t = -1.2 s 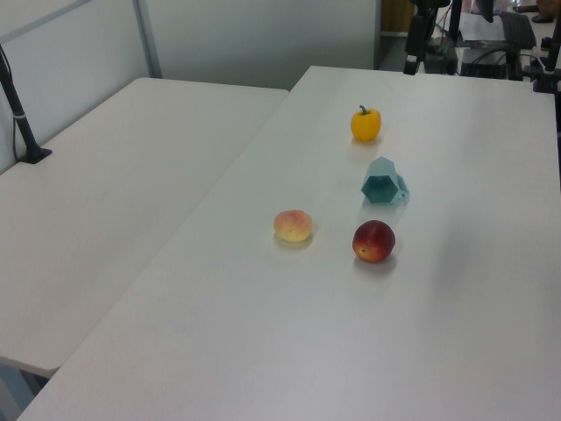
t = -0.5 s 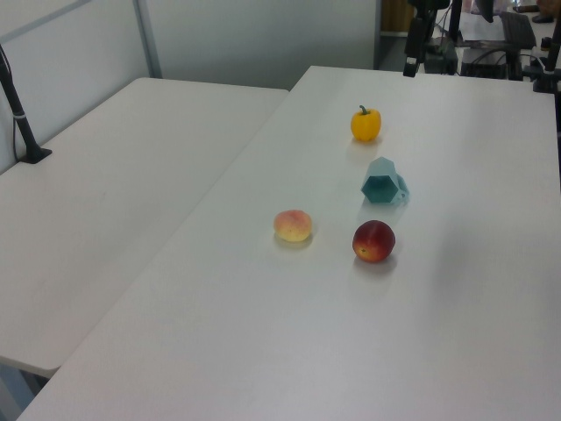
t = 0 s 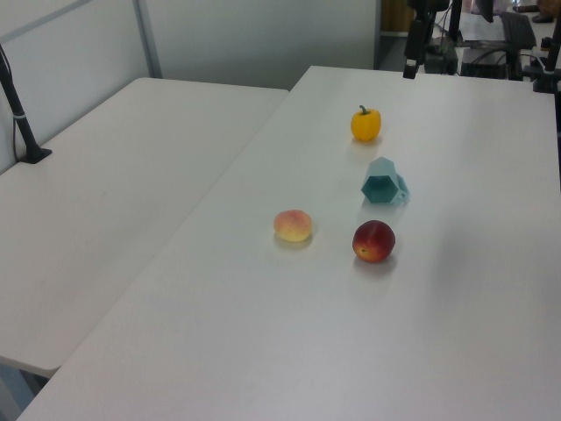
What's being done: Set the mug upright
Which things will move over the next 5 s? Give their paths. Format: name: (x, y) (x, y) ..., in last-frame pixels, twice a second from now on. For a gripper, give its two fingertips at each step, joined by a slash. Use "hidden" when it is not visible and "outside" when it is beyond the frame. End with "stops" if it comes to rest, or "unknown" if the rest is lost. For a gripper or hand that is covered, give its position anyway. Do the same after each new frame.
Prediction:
teal hexagonal mug: (384, 182) (384, 182) (384, 182) (384, 182) (384, 182) (384, 182) (386, 179) (388, 174) (392, 170) (395, 162) (390, 159)
gripper: (416, 65)/(407, 78) (406, 70)/(397, 86) (388, 110)/(383, 134) (383, 140)/(378, 171) (385, 153)/(383, 186) (388, 154)/(386, 188) (392, 147)/(390, 180) (393, 154)/(392, 171) (393, 155)/(393, 159) stops

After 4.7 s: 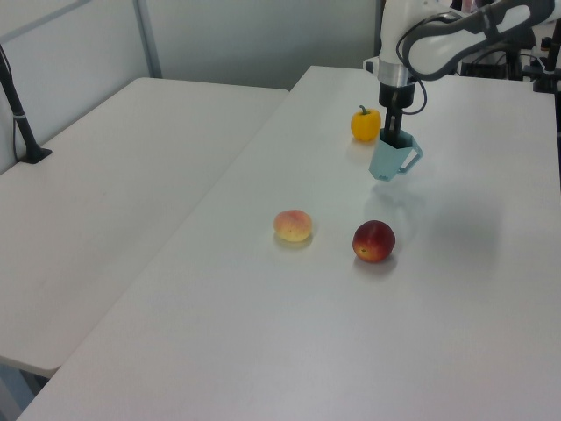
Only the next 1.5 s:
teal hexagonal mug: (393, 155) (388, 161) (384, 162) (380, 166)
gripper: (391, 153)/(391, 155) (386, 161)/(386, 162) (385, 158)/(383, 166) (380, 118)/(375, 132)

